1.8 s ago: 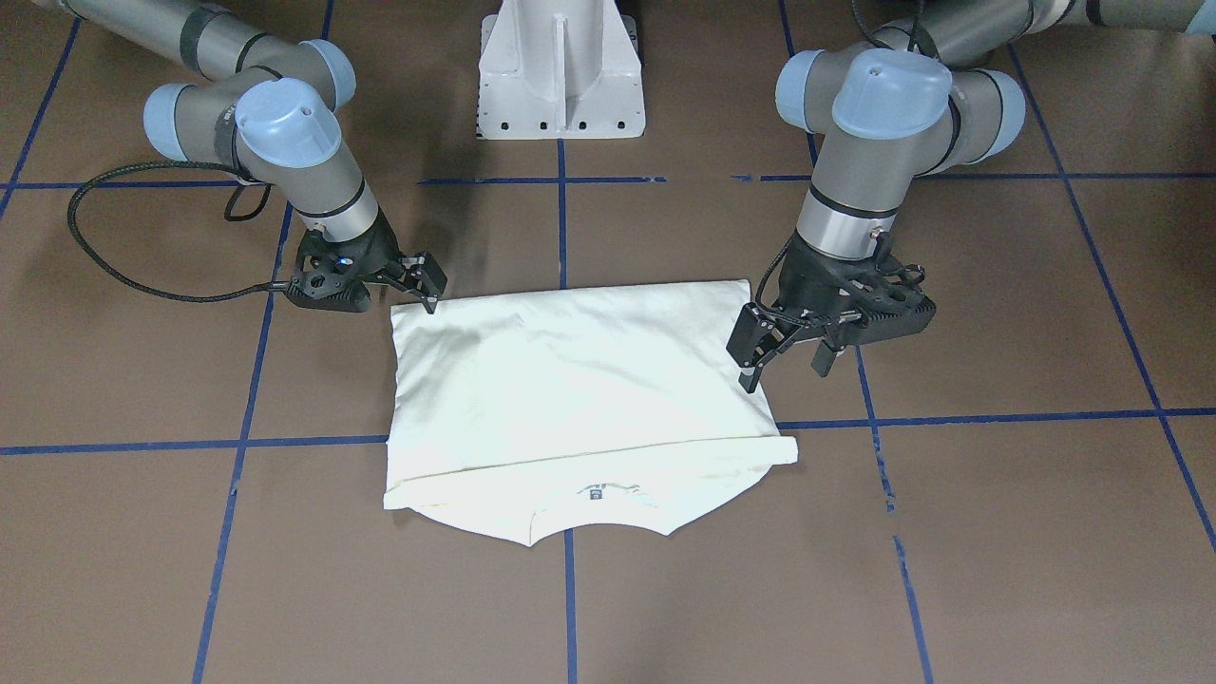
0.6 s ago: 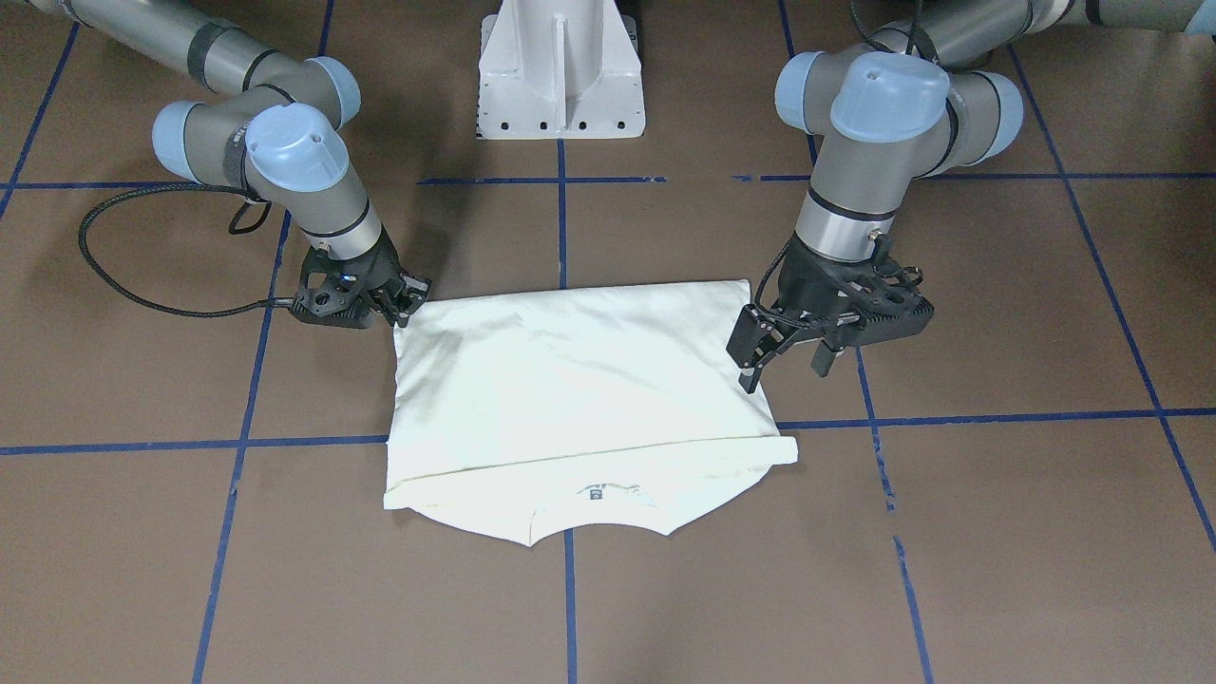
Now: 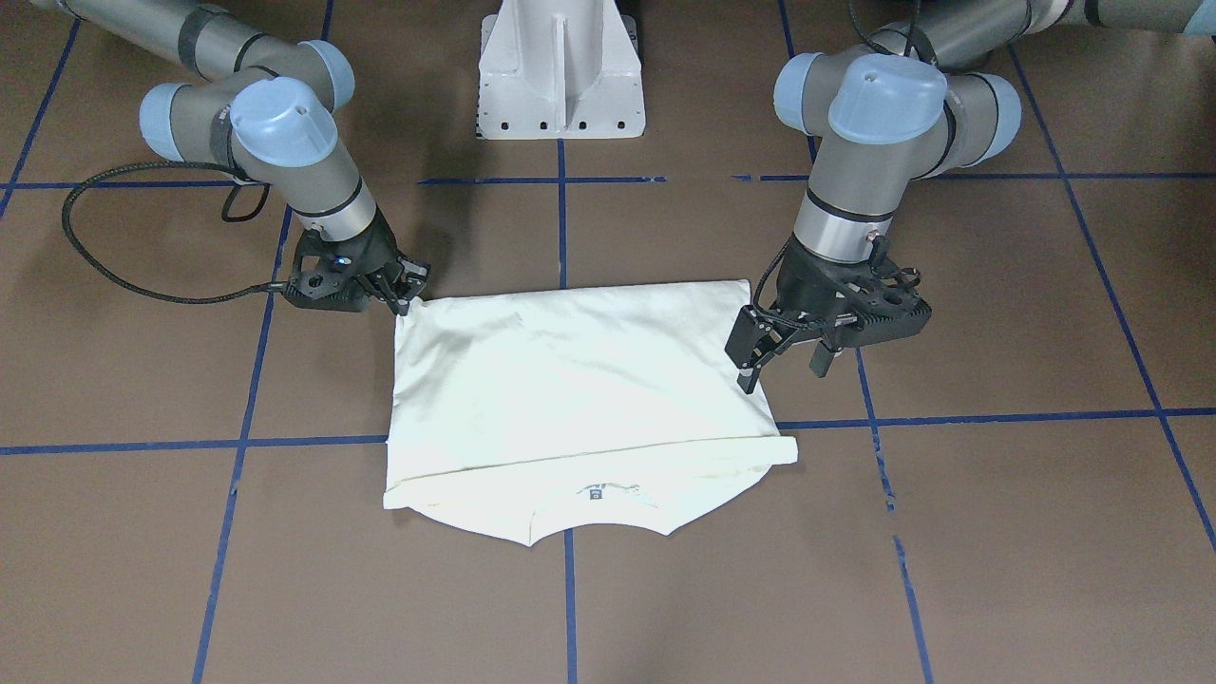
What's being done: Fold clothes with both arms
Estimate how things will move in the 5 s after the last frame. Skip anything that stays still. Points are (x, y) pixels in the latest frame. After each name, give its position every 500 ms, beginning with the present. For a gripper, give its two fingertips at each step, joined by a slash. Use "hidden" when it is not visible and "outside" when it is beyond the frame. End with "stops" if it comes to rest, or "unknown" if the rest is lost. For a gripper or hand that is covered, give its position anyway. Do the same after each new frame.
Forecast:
white T-shirt: (578, 405) (513, 343) (469, 299) (454, 283) stops
robot's left gripper: (812, 378)/(745, 393) (805, 374)/(738, 388) (774, 354)/(708, 367) (724, 311)/(660, 319) (665, 241)/(614, 260) (672, 236)/(627, 260) (668, 233)/(626, 257) (664, 234)/(625, 257) (661, 240)/(629, 258) (647, 250)/(642, 253) (647, 254)/(646, 254)
robot's right gripper: (404, 311)/(403, 311) (358, 233)/(357, 233) (346, 140)/(345, 140) (388, 139)/(353, 140) (405, 169)/(344, 175) (417, 178)/(354, 187) stops

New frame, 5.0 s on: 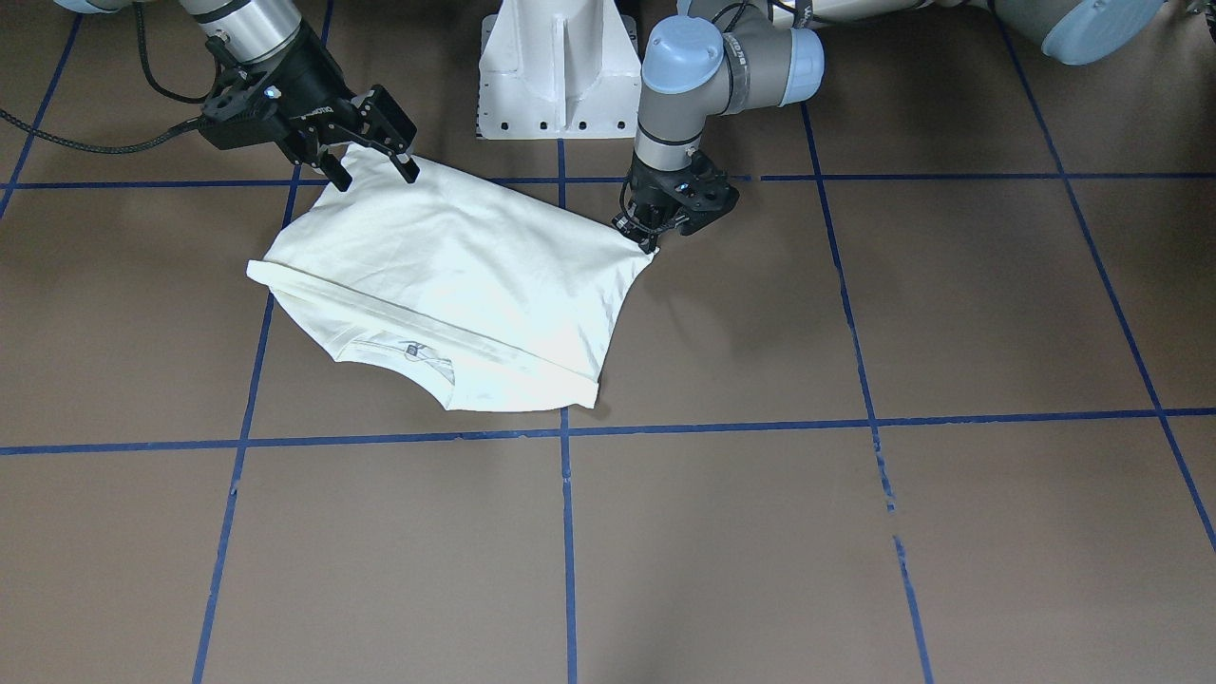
white T-shirt: (454, 283) (484, 300) (510, 325) (528, 363) (540, 383) (549, 395) (557, 405) stops
robot's left gripper: (646, 252)/(645, 252) (677, 299)/(676, 299) (692, 408)/(692, 408) (661, 515)/(660, 515) (651, 548)/(651, 549) (684, 561)/(682, 561) (716, 512)/(667, 536) (756, 388)/(693, 407) (801, 272)/(737, 284) (812, 241)/(747, 252) (805, 239)/(741, 251)
robot's right gripper: (415, 181)/(352, 189) (411, 182)/(349, 189) (409, 182)/(347, 190) (408, 185)/(346, 192) (408, 186)/(346, 193) (411, 189)/(349, 196) (409, 211)/(347, 214) (452, 233)/(387, 233) (488, 261)/(423, 261) (502, 274)/(440, 272) (494, 270)/(431, 268)

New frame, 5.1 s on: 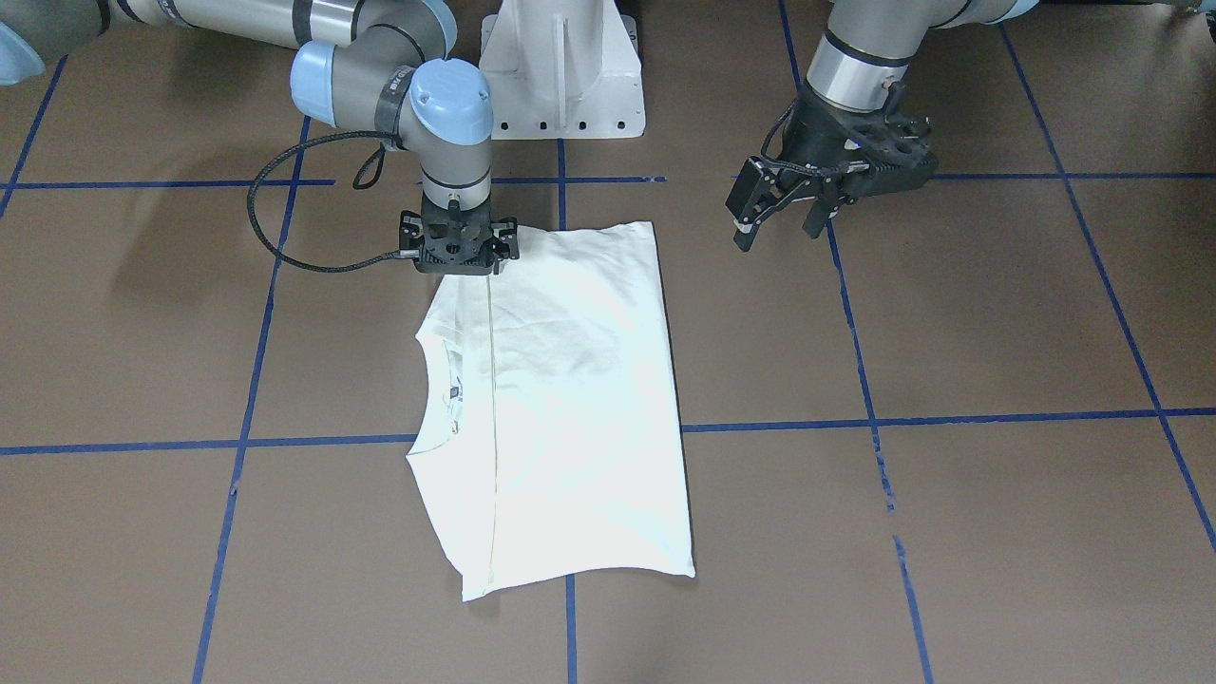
robot's left gripper: (804, 239)/(740, 251) (795, 238)/(731, 249) (794, 238)/(730, 249) (792, 237)/(728, 247) (789, 235)/(724, 246) (775, 230)/(711, 241) (762, 224)/(699, 234) (757, 222)/(694, 232) (705, 210)/(650, 224) (657, 213)/(613, 234) (662, 241)/(625, 263)
robot's right gripper: (492, 269)/(429, 266) (490, 265)/(426, 262) (494, 257)/(432, 254) (487, 260)/(425, 257) (477, 266)/(414, 261) (462, 275)/(398, 268) (420, 289)/(353, 283) (427, 286)/(357, 283) (477, 268)/(406, 274) (496, 247)/(425, 257) (499, 245)/(428, 254)

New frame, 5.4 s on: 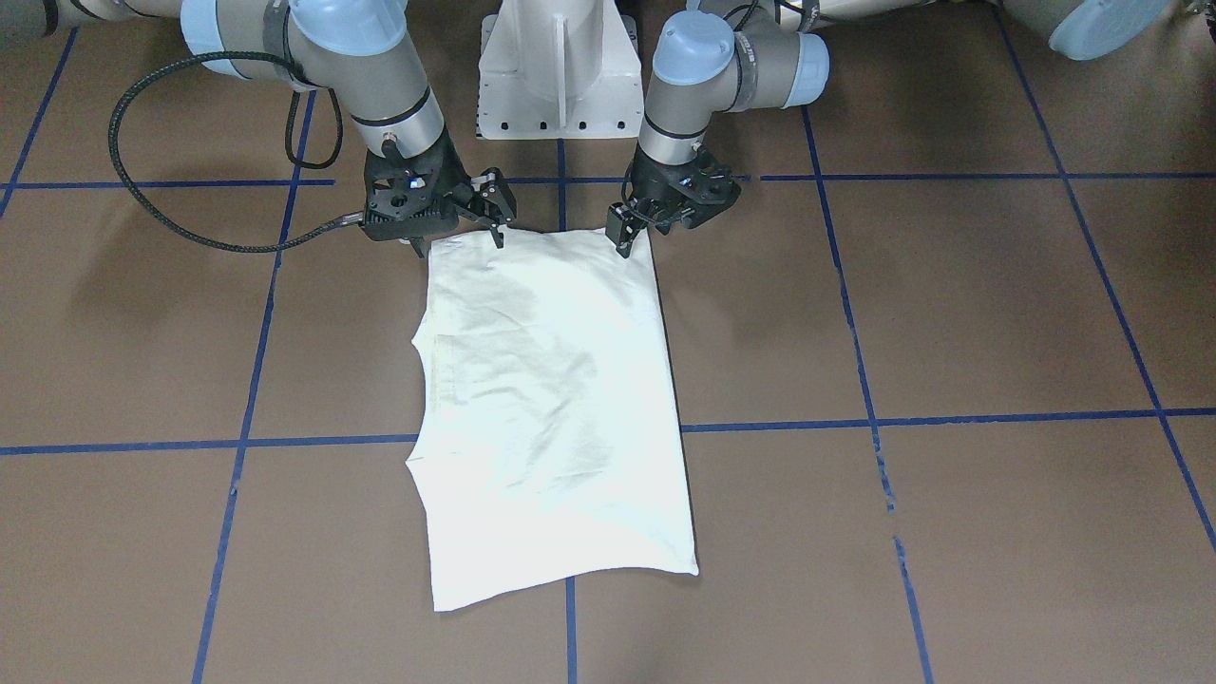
robot's left gripper: (659, 235)/(622, 256) (652, 232)/(618, 251) (645, 236)/(623, 248) (638, 234)/(624, 241) (628, 225)/(627, 226) (626, 210)/(624, 210) stops
robot's right gripper: (499, 245)/(429, 254) (499, 245)/(428, 254) (498, 244)/(428, 254) (497, 244)/(426, 253) (495, 244)/(425, 252) (508, 234)/(445, 225) (500, 237)/(445, 218) (489, 246)/(437, 225) (484, 253)/(433, 232) (481, 258)/(430, 236) (476, 259)/(436, 242)

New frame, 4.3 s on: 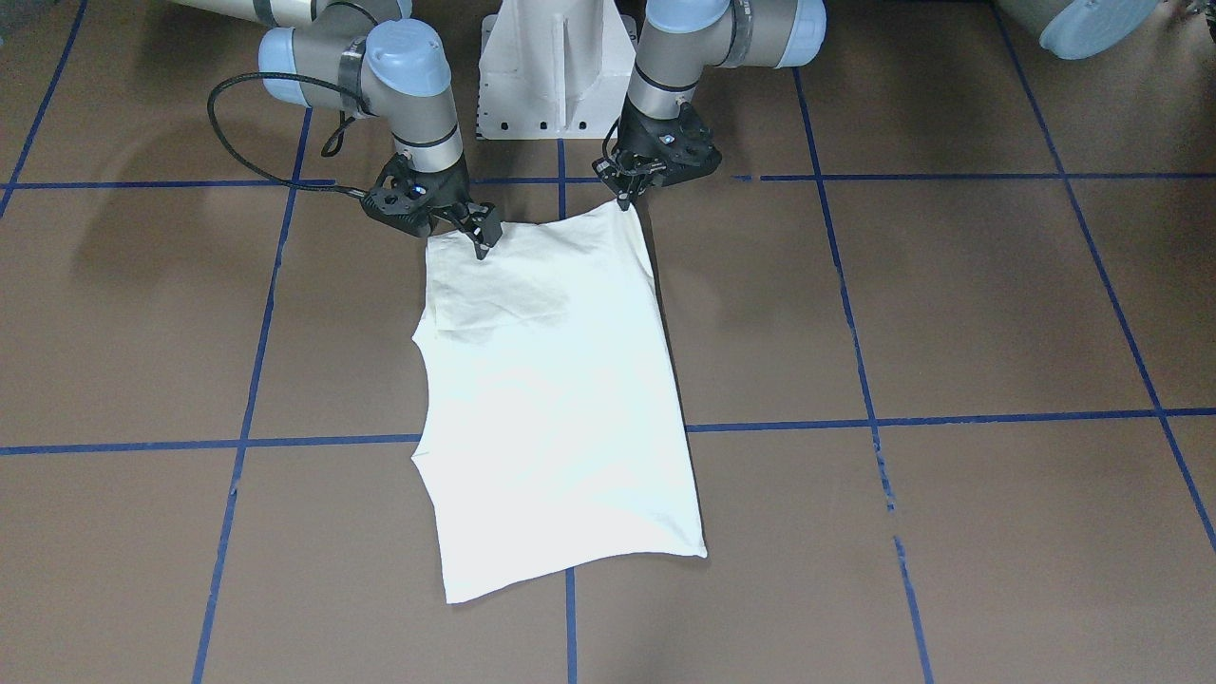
white T-shirt: (553, 401) (553, 401) (553, 401) (553, 401) (559, 361) (565, 321) (569, 313) (570, 339) (572, 365) stops
robot's left gripper: (624, 208)/(622, 209) (624, 209)/(623, 209) (625, 209)/(623, 210) (625, 210)/(624, 210) (625, 205)/(623, 206) (626, 141)/(624, 142) (618, 108)/(616, 109) (649, 190)/(646, 191) (668, 350)/(664, 351) (758, 435)/(704, 446) (718, 404)/(661, 409)
robot's right gripper: (482, 256)/(431, 235) (480, 258)/(430, 238) (471, 258)/(443, 246) (464, 253)/(462, 252) (472, 247)/(470, 246) (481, 181)/(478, 180) (493, 168)/(491, 168) (498, 262)/(495, 261) (506, 390)/(498, 387) (497, 451)/(444, 435) (434, 489)/(363, 472)

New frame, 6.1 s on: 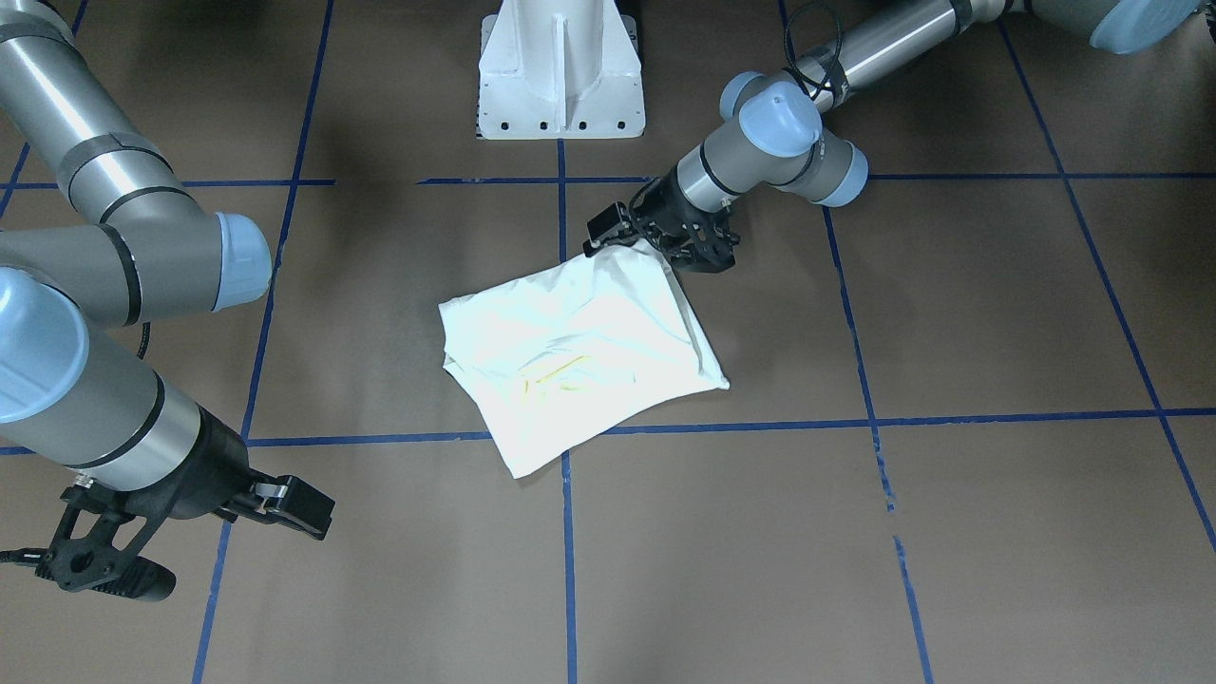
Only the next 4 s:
white T-shirt: (580, 352) (581, 341) (583, 330) (583, 325) (583, 325) (583, 325) (587, 326) (596, 329) (604, 332)
robot's left gripper: (634, 262)/(586, 258) (628, 209)/(582, 202) (742, 226)/(698, 218) (749, 285)/(702, 287) (723, 315)/(679, 321) (708, 319)/(674, 324) (691, 318)/(678, 320) (694, 323)/(693, 323) (733, 342)/(732, 342)

